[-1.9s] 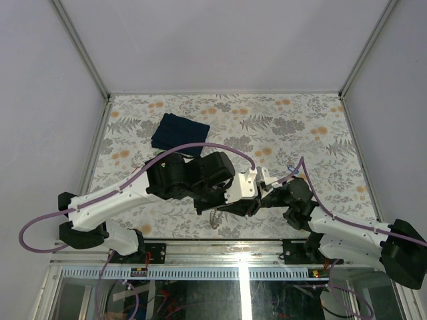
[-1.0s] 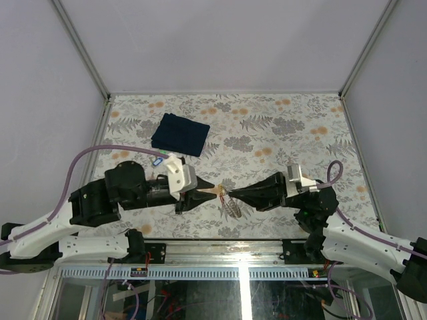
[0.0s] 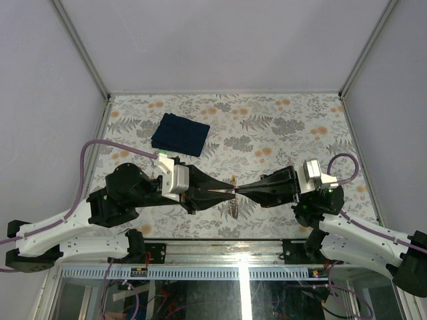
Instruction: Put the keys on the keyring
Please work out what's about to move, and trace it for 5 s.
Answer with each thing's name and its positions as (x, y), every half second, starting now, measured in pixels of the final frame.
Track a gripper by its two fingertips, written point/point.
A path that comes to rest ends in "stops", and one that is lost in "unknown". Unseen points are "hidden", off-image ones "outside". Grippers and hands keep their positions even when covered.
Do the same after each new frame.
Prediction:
large metal keyring with clips: (234, 201) (237, 203) (236, 203) (232, 203) (232, 204) (233, 204) (237, 203) (240, 201) (250, 198) (261, 198) (264, 201)
key with red tag: (232, 195) (232, 197) (231, 199) (228, 199) (227, 198) (228, 198) (233, 195) (236, 194) (248, 191) (259, 191) (263, 194)
key with yellow tag: (234, 181) (235, 183) (234, 184) (233, 186) hidden (232, 187) (238, 185) (241, 183) (253, 182) (266, 183) (269, 186)
robot's left gripper: (236, 189)/(236, 195) (238, 192)/(238, 192) (236, 192)/(236, 192) (233, 197)/(233, 197) (232, 196)/(232, 196) (232, 196)/(232, 196) (222, 190)/(224, 198) (225, 180)/(228, 188) (221, 158)/(227, 164) (240, 153)/(251, 157) (260, 159)/(274, 165)
robot's right gripper: (237, 188)/(237, 188) (239, 190)/(239, 189) (241, 193)/(241, 185) (238, 197)/(238, 190) (234, 198)/(234, 192) (232, 196)/(232, 196) (238, 193)/(238, 193) (241, 193)/(241, 193) (255, 189)/(255, 189) (267, 189)/(267, 189) (273, 190)/(273, 190)

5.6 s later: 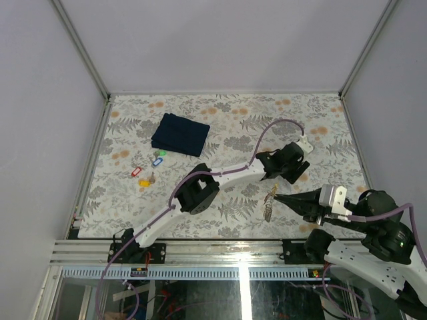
large metal keyring with clips: (269, 206) (269, 207) (268, 207) (268, 207) (268, 207) (267, 208) (249, 205) (230, 204) (221, 203) (216, 197) (214, 192)
key with blue tag: hidden hidden hidden (296, 166) (281, 170) (256, 177) (234, 181) (216, 181) (209, 180) stops
key with red tag: (268, 199) (266, 199) (265, 199) (265, 199) (265, 199) (264, 199) (246, 199) (226, 198) (216, 197) (212, 191) (212, 188)
key with yellow tag: (274, 191) (273, 192) (273, 192) (273, 192) (272, 191) (271, 192) (252, 191) (230, 190) (219, 188) (215, 181) (213, 176)
robot's left gripper: (281, 161)/(291, 170) (283, 158)/(290, 164) (282, 159)/(288, 164) (284, 161)/(285, 162) (275, 162)/(275, 162) (255, 174)/(255, 174) (232, 177)/(232, 177) (214, 179)/(214, 179) (208, 174)/(208, 175) (210, 179)/(210, 179) (210, 180)/(210, 180)
robot's right gripper: (274, 195)/(274, 195) (273, 198)/(273, 198) (273, 198)/(273, 198) (273, 198)/(273, 198) (272, 198)/(272, 198) (271, 199)/(271, 199) (253, 195)/(253, 195) (231, 196)/(231, 196) (220, 194)/(220, 194) (217, 187)/(217, 187) (216, 182)/(216, 182)

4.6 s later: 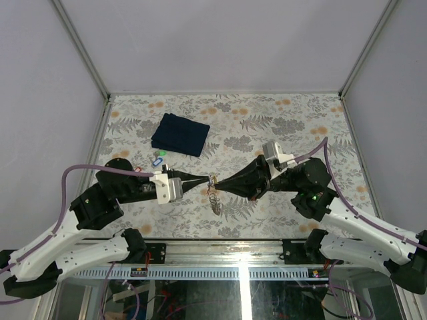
large metal keyring with clips: (214, 195) (214, 191) (213, 191) (212, 191) (212, 187) (214, 187) (215, 185) (217, 183) (217, 183) (221, 182) (223, 181)
key with red tag: (211, 189) (212, 188) (211, 186) (210, 183) (211, 183) (211, 182) (212, 181) (213, 180) (214, 178) stops
key with yellow tag: (214, 179) (213, 175) (212, 174) (212, 173) (212, 171) (213, 169) (214, 168) (215, 167) (216, 166) stops
robot's right gripper: (216, 185)/(216, 185) (215, 182)/(215, 182) (215, 179)/(215, 179) (213, 179)/(213, 179) (214, 175)/(214, 175) (214, 174)/(214, 174) (215, 173)/(215, 173) (216, 171)/(216, 171) (217, 170)/(217, 170) (222, 167)/(222, 167) (223, 169)/(223, 169)

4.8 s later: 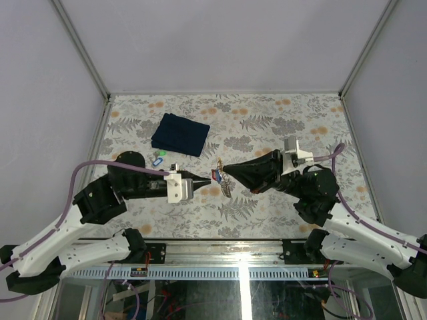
large metal keyring with clips: (223, 180) (221, 184) (221, 187) (224, 187) (225, 187) (227, 189) (224, 186) (221, 184) (218, 186) (215, 194) (216, 200)
key with blue tag: (218, 177) (216, 181) (217, 185) (220, 186) (220, 187) (220, 186) (217, 183) (215, 180) (213, 177) hidden hidden
key with red tag: (214, 175) (214, 178) (215, 182) (219, 183) (220, 184) (221, 184) (219, 182) (217, 179) (216, 176) hidden hidden
key with yellow tag: (220, 163) (218, 167) (218, 170) (220, 169) (222, 169) (226, 170) (225, 168) (224, 167) hidden hidden hidden
robot's left gripper: (212, 181)/(212, 183) (205, 171)/(208, 182) (214, 171)/(215, 180) (222, 175)/(223, 180) (223, 176)/(223, 179) (224, 179)/(224, 180) (224, 177)/(224, 178) (222, 173)/(222, 173) (213, 177)/(213, 177) (213, 186)/(213, 187) (213, 190)/(213, 190)
robot's right gripper: (224, 167)/(224, 167) (222, 173)/(222, 173) (223, 176)/(223, 176) (225, 175)/(225, 175) (226, 176)/(226, 176) (226, 177)/(226, 177) (229, 179)/(229, 176) (241, 185)/(242, 175) (234, 193)/(235, 185) (222, 195)/(223, 187) (220, 192)/(221, 184)

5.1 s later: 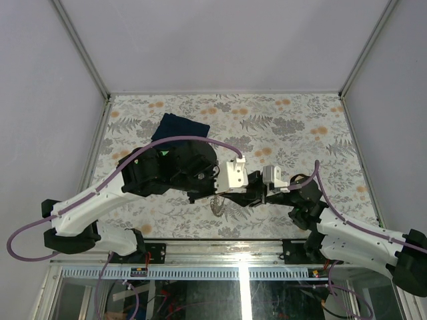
large metal keyring with clips: (218, 201) (220, 200) (219, 199) (221, 199) (223, 196) (225, 195) (226, 195) (227, 195) (227, 194) (228, 193) (230, 188)
key with blue tag: hidden hidden hidden (217, 194) (219, 191) (220, 193) (220, 193) (221, 191) (222, 190) (222, 188) (224, 184)
key with red tag: hidden (215, 197) (215, 195) (218, 193) (220, 189) (222, 189) (223, 190) (223, 189) (223, 189) (225, 187) (227, 182)
key with yellow tag: hidden hidden hidden hidden (223, 179) (221, 178) (220, 179) (224, 179) (229, 177) (235, 175) (228, 171)
robot's left gripper: (214, 190)/(214, 190) (215, 190)/(215, 190) (215, 190)/(215, 190) (211, 185)/(212, 192) (213, 179)/(215, 190) (224, 184)/(225, 190) (223, 182)/(224, 187) (223, 184)/(223, 184) (223, 184)/(223, 184) (224, 182)/(224, 182) (226, 179)/(226, 180)
robot's right gripper: (219, 193)/(220, 185) (217, 192)/(217, 187) (216, 190)/(216, 190) (221, 188)/(221, 188) (222, 186)/(222, 186) (223, 185)/(223, 185) (224, 185)/(224, 185) (225, 184)/(225, 184) (226, 183)/(226, 183) (229, 180)/(229, 180) (231, 174)/(231, 174)

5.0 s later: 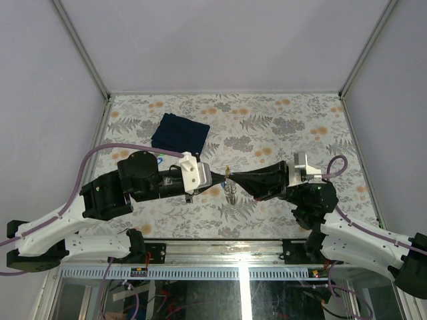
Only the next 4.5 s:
large metal keyring with clips: (230, 188) (234, 190) (237, 192) (238, 194) (238, 196) (239, 198) (242, 199) (243, 200) (235, 196) (224, 195)
key with blue tag: (224, 184) (228, 188) (233, 186) (234, 187) (234, 189) (235, 192) (233, 194) (230, 193) hidden hidden
key with red tag: (227, 182) (231, 184) (231, 183) (233, 184) (233, 186) (235, 188) hidden hidden hidden hidden
key with yellow tag: (228, 171) (232, 173) (238, 173) (240, 174) (240, 177) (240, 179) (241, 179) (244, 179) hidden hidden
robot's left gripper: (226, 179)/(227, 180) (231, 184)/(231, 184) (228, 186)/(229, 191) (227, 180)/(228, 189) (233, 180)/(234, 189) (238, 183)/(239, 190) (240, 187)/(240, 188) (239, 187)/(239, 188) (233, 185)/(233, 185) (222, 186)/(222, 186)
robot's right gripper: (231, 174)/(231, 174) (235, 176)/(235, 176) (240, 177)/(240, 177) (239, 180)/(239, 180) (239, 182)/(239, 182) (239, 184)/(239, 184) (239, 185)/(239, 185) (240, 186)/(240, 184) (241, 183)/(242, 175) (236, 192)/(237, 184)

